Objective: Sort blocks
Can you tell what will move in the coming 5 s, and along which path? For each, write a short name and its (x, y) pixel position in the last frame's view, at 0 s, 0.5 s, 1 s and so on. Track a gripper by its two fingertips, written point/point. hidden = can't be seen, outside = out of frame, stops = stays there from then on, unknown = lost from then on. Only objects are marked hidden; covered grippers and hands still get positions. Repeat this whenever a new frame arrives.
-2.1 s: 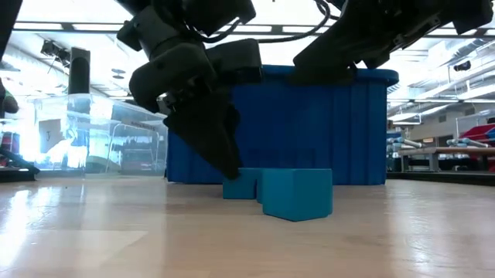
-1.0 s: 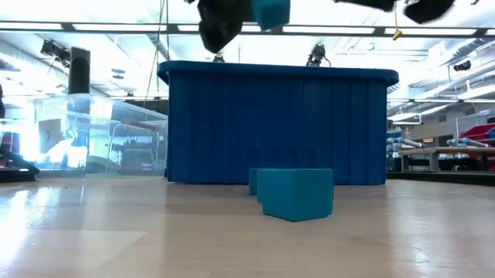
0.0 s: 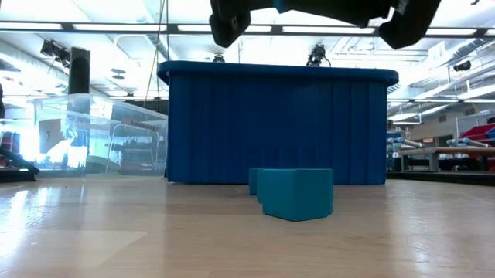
long teal block: (292, 187) (292, 187) (292, 187) (292, 187) (292, 187) (292, 187) (292, 187) (307, 187) stops
robot's left gripper: outside (286, 5)/outside (251, 16)/outside (224, 7)/outside (224, 27)/(226, 4) (226, 42)/(228, 21) (253, 115)/(255, 105) (256, 174)/(258, 175) (271, 165)/(275, 164) (270, 164)/(275, 164) (275, 151)/(283, 153)
robot's right gripper: outside outside outside outside (333, 26)/(339, 27) (343, 70)/(352, 75) (340, 29)/(345, 48) (336, 45)/(340, 60) (334, 48)/(334, 66) (334, 33)/(335, 42) outside/(331, 8)

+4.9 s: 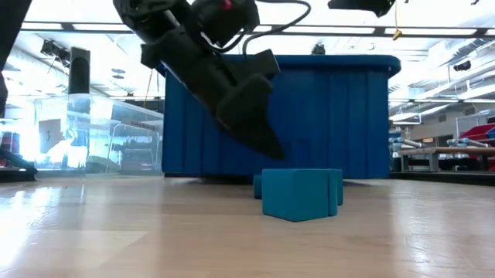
blue plastic bin: (276, 116) (272, 125) stops
teal block: hidden hidden hidden hidden hidden hidden (311, 165) (331, 22) (353, 32) hidden hidden
robot's left gripper: (276, 152)/(284, 154) (278, 146)/(285, 143) (250, 109)/(257, 99) (249, 110)/(258, 98) (259, 100)/(270, 86) (260, 100)/(270, 85) (259, 100)/(269, 85) (257, 95)/(267, 78) (266, 87)/(276, 70) (266, 91)/(274, 77) (261, 137)/(260, 128)
robot's right gripper: outside/(330, 2) (328, 57)/(323, 74) (292, 147)/(308, 154) (302, 167)/(312, 168) (309, 182)/(311, 176) (293, 192)/(296, 186) (301, 177)/(300, 175) (320, 19)/(321, 28) (344, 47)/(348, 50) (345, 69)/(350, 72) (343, 58)/(348, 65)

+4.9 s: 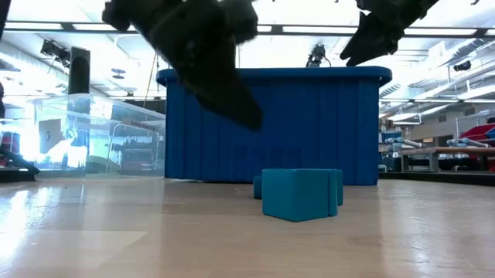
small teal block: (268, 185) (270, 185) (272, 185) (274, 171) (281, 100) (287, 42) hidden hidden hidden (347, 35) hidden
robot's left gripper: (259, 125)/(260, 116) (265, 178)/(265, 175) (282, 185)/(280, 183) (282, 190)/(280, 186) (289, 146)/(289, 135) (296, 32)/(296, 4) outside outside (301, 7)/outside (286, 55)/(292, 33) (287, 64)/(292, 36)
robot's right gripper: (342, 58)/(348, 65) (343, 58)/(348, 65) (341, 65)/(346, 70) (341, 66)/(345, 71) (343, 37)/(342, 45) outside outside outside outside (338, 22)/(340, 23) (343, 52)/(349, 55)

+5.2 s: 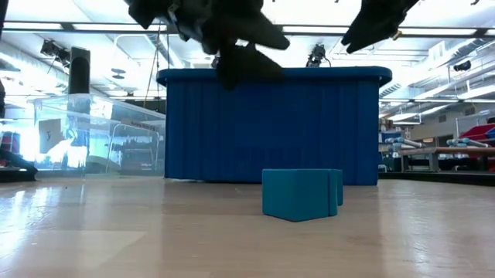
long teal block: (311, 187) (311, 187) (321, 187) (365, 184) (369, 187) (369, 187) (371, 186) (377, 181) (378, 128) (351, 52) (341, 45)
teal wedge block: (306, 192) (306, 192) (319, 193) (436, 205) stops
robot's left gripper: (284, 73)/(287, 45) (270, 162)/(269, 146) (291, 186)/(291, 174) (281, 164)/(287, 160) (343, 134)/(341, 131) (370, 158)/(363, 155) (367, 178)/(362, 172) (356, 181)/(356, 181) (361, 143)/(363, 139) (332, 40)/(339, 33) (331, 45)/(340, 41)
robot's right gripper: (343, 44)/(348, 51) (345, 39)/(348, 48) (346, 39)/(349, 48) (347, 40)/(350, 49) (346, 40)/(349, 49) (348, 54)/(352, 61) (346, 54)/(349, 61) (346, 54)/(349, 61) (348, 50)/(349, 59) outside outside

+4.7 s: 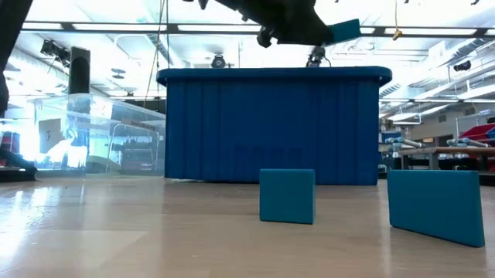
long teal block: (336, 33) (343, 49) hidden hidden hidden hidden hidden hidden hidden hidden hidden
robot's left gripper: (322, 40)/(331, 36) (326, 49)/(339, 43) (283, 5)/outside (263, 12)/outside (267, 45)/(267, 31) (271, 42)/(275, 24) (269, 42)/(274, 24) (272, 41)/(278, 23) (276, 45)/(279, 30) (289, 81)/(286, 70) (308, 128)/(299, 117)
robot's right gripper: outside outside outside (365, 29)/(343, 52) (339, 26)/(324, 51) (324, 8)/(310, 38) (364, 16)/(324, 51) (363, 81)/(312, 95) (389, 82)/(337, 97) (397, 81)/(361, 93) (422, 94)/(376, 98)

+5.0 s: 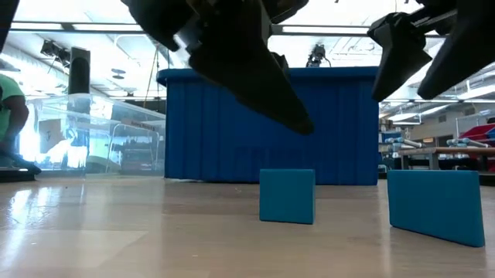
teal cube: (287, 196) (283, 194) (335, 109) (341, 26) hidden hidden hidden hidden hidden hidden hidden
teal wedge block: (436, 205) (436, 205) (436, 205) (436, 205) (436, 205) (436, 205) (436, 205) (436, 205) (447, 206) (421, 99) (398, 18)
robot's left gripper: (308, 128)/(299, 117) (301, 189)/(296, 197) (328, 153)/(333, 151) outside (340, 43)/(350, 36) (353, 9)/outside (388, 24)/(388, 4) (456, 147)/(462, 145) (455, 207)/(456, 219) (465, 96)/(474, 94) (368, 23)/(375, 21)
robot's right gripper: (422, 94)/(376, 98) (443, 134)/(393, 124) (468, 103)/(409, 103) outside outside outside outside outside outside outside outside

